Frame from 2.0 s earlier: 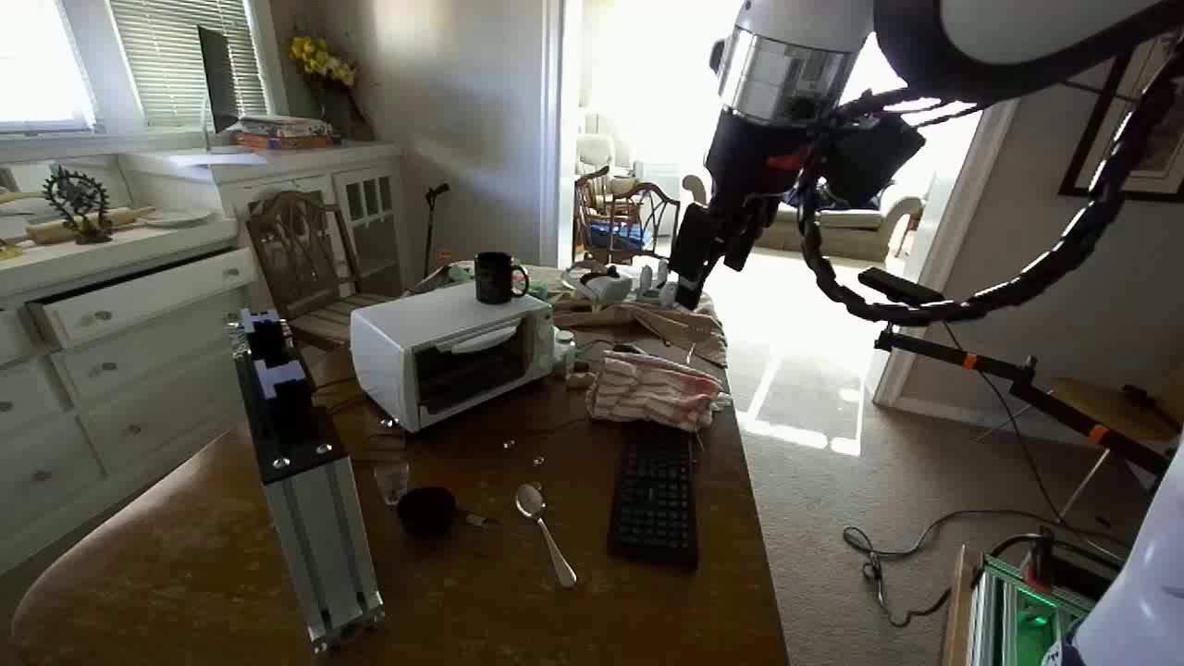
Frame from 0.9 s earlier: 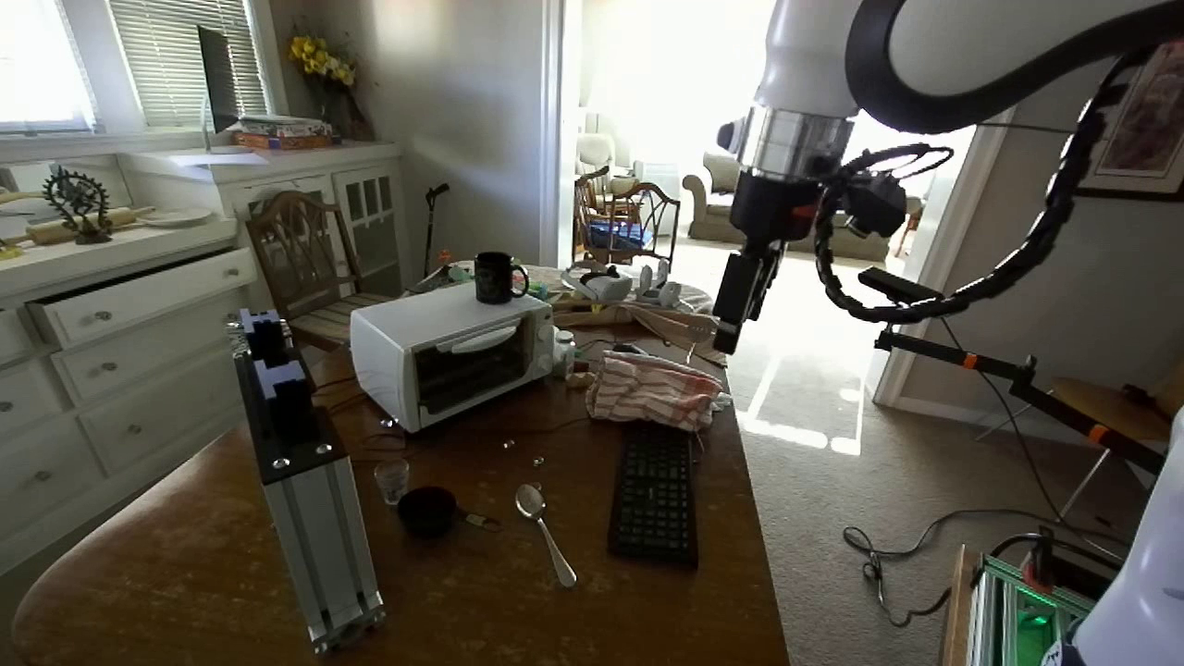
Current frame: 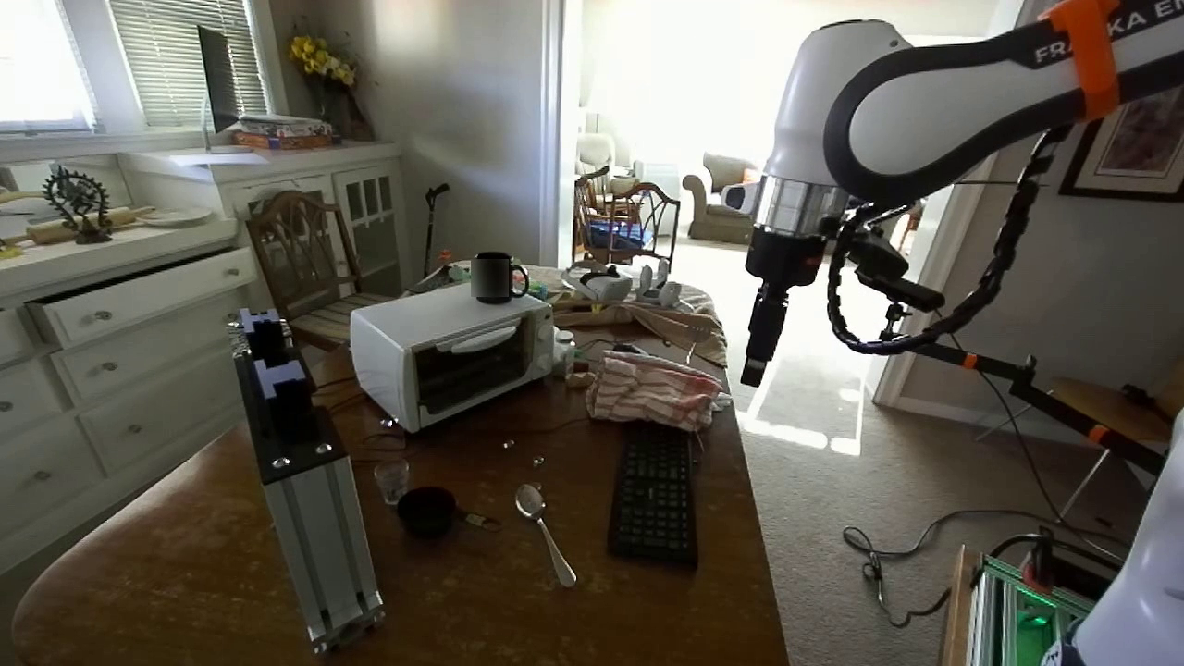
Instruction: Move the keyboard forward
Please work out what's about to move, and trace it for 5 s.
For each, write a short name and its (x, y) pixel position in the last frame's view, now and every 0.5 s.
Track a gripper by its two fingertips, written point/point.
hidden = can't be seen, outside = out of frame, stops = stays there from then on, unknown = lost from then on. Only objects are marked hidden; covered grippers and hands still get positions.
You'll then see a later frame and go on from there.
black keyboard: (655, 485) (655, 485) (655, 485) (655, 485) (655, 485) (655, 485) (655, 485) (655, 485) (655, 485) (644, 483) (622, 478)
gripper: (755, 352)/(751, 384) (723, 371)/(716, 408) (720, 426)/(720, 465) (726, 456)/(728, 475) (739, 460)/(739, 460) (738, 463)/(738, 463) (739, 485)/(739, 486) (722, 494)/(722, 495) (704, 499)/(704, 499) (693, 497)/(693, 497) (665, 495)/(665, 495)

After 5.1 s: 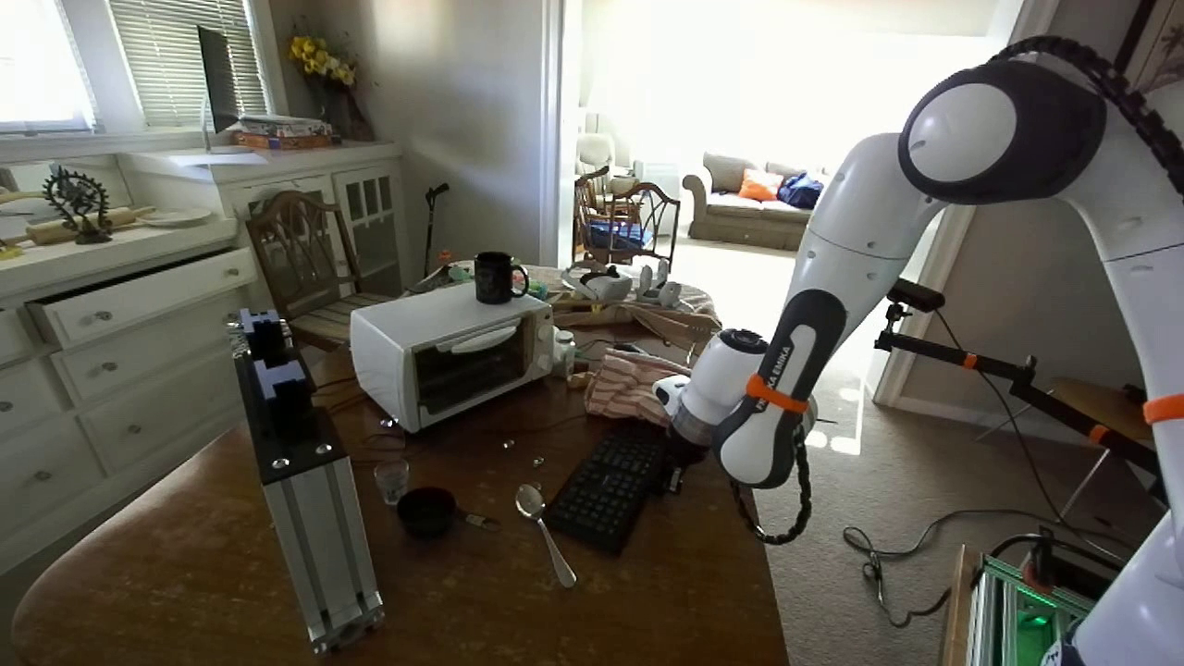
black keyboard: (616, 477) (595, 467) (583, 459) (584, 459) (584, 458) (581, 458) (574, 455) (555, 448) (543, 442) stops
red and white striped towel: (648, 388) (641, 384) (636, 381) (636, 382) (635, 382) (630, 381) (623, 378) (608, 374) (598, 371) stops
metal spoon: (544, 533) (535, 524) (531, 514) (531, 514) (531, 514) (531, 514) (530, 515) (527, 517) stops
gripper: (657, 493)/(656, 493) (634, 482)/(634, 483) (626, 471)/(626, 472) (681, 442)/(681, 442) (687, 440)/(687, 441) (675, 434)/(674, 434) (658, 427)/(658, 427) (633, 422)/(632, 422) (624, 419)/(624, 419) (621, 416)/(619, 420) (659, 391)/(648, 413)

